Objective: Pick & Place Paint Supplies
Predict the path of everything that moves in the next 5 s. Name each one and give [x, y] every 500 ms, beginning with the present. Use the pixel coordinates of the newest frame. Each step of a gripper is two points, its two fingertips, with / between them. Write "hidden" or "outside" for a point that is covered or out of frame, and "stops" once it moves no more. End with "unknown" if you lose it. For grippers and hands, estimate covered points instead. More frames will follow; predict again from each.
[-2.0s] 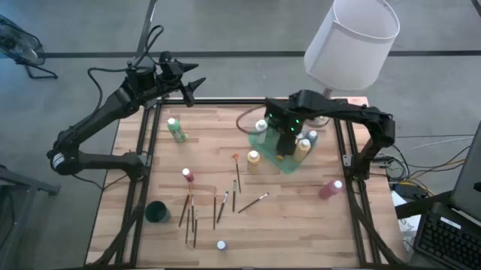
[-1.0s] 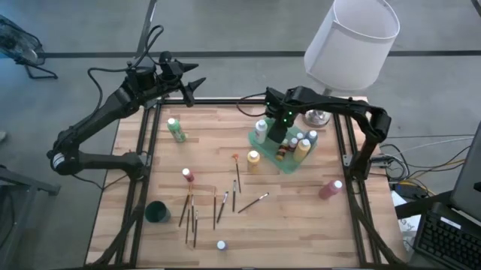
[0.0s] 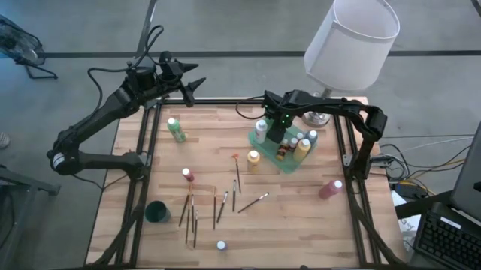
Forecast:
robot's right gripper: [277, 131]/[279, 127] [274, 129]/[278, 122] [280, 128]/[281, 121] [286, 139]/[282, 135] [282, 139]/[280, 137] [284, 139]/[279, 132] [287, 141]/[280, 133] [285, 151]/[279, 145] [281, 156]/[274, 150] [282, 159]/[276, 152] [283, 160]/[276, 154]

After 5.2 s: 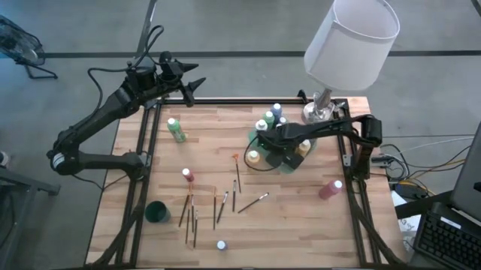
robot's right gripper: [280, 159]/[274, 153] [279, 157]/[276, 154] [277, 152]/[273, 149] [276, 150]/[272, 146] [274, 182]/[272, 177] [283, 204]/[281, 199] [290, 200]/[288, 195] [290, 202]/[286, 194] [296, 196]/[294, 183] [303, 182]/[308, 175] [298, 177]/[307, 178]

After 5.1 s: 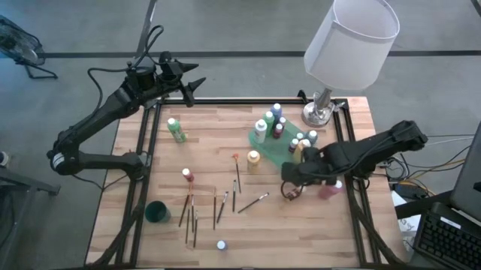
brown paint bottle with white cap: [294, 193] [294, 193] [294, 193] [294, 193] [294, 193] hidden hidden hidden hidden [274, 190] [254, 186]
robot's right gripper: [294, 179]/[303, 180] [292, 183]/[302, 186] [292, 185]/[301, 188] [286, 191]/[295, 193] [284, 197]/[292, 199] [285, 200]/[294, 203] [293, 197]/[301, 200] [293, 197]/[302, 200] [291, 199]/[297, 201] [272, 205]/[278, 205] [250, 198]/[255, 194]

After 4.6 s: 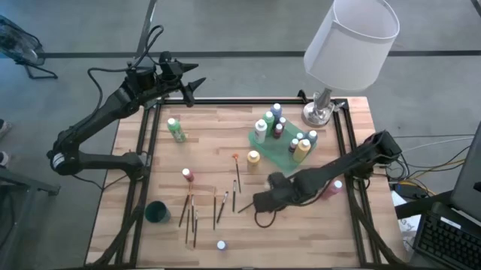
brown paint bottle with white cap: [274, 190] [250, 185] [250, 167] [251, 149] [253, 133] [250, 125] [249, 126] [250, 129] [250, 131] stops
robot's left gripper: [197, 65]/[205, 77] [197, 62]/[205, 74] [205, 77]/[210, 83] [232, 108]/[226, 117] [247, 116]/[239, 129] [253, 116]/[245, 128] [252, 115]/[247, 123] [252, 117]/[248, 123] [254, 121]/[250, 128] stops
robot's right gripper: [266, 204]/[271, 203] [248, 195]/[252, 191] [246, 175]/[250, 170] [250, 161]/[254, 155] [250, 141]/[255, 136] [247, 133]/[253, 128] [247, 133]/[252, 127] [245, 134]/[253, 126] [245, 134]/[254, 125] stops

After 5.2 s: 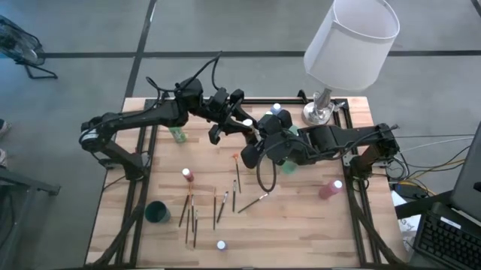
brown paint bottle with white cap: [251, 133] [251, 132] [256, 126] [254, 125] [251, 123] [250, 122] [249, 122] [248, 122] [247, 127] stops
robot's left gripper: [254, 122]/[251, 128] [254, 119]/[249, 126] [237, 116]/[232, 126] [247, 118]/[241, 133] [254, 123]/[246, 138] [257, 124]/[249, 139] [256, 126]/[251, 136] [256, 127]/[252, 135] [252, 133]/[248, 140] stops
robot's right gripper: [244, 129]/[252, 123] [245, 129]/[252, 123] [250, 123]/[256, 117] [249, 123]/[255, 117] [247, 122]/[253, 115] [246, 120]/[252, 114] [244, 119]/[250, 113] [244, 120]/[250, 113] [248, 126]/[256, 116] [251, 127]/[258, 119] [247, 123]/[256, 115]

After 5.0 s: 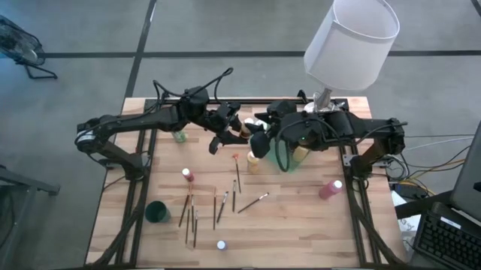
brown paint bottle with white cap: [246, 130] [246, 130] [246, 129] [255, 131] [271, 138] [273, 144] [272, 144] [271, 143] [270, 144] stops
robot's left gripper: [251, 134]/[247, 142] [251, 134]/[247, 142] [251, 134]/[247, 142] [249, 127]/[244, 138] [229, 95]/[227, 108] [226, 86]/[226, 99] [225, 84]/[226, 97] stops
robot's right gripper: [247, 123]/[256, 115] [244, 126]/[251, 119] [244, 124]/[248, 119] [247, 121]/[252, 117] [270, 134]/[275, 131] [272, 135]/[277, 134] [271, 139]/[275, 137] [268, 136]/[273, 134] [271, 130]/[275, 128] [267, 128]/[272, 128] [266, 138]/[271, 137]

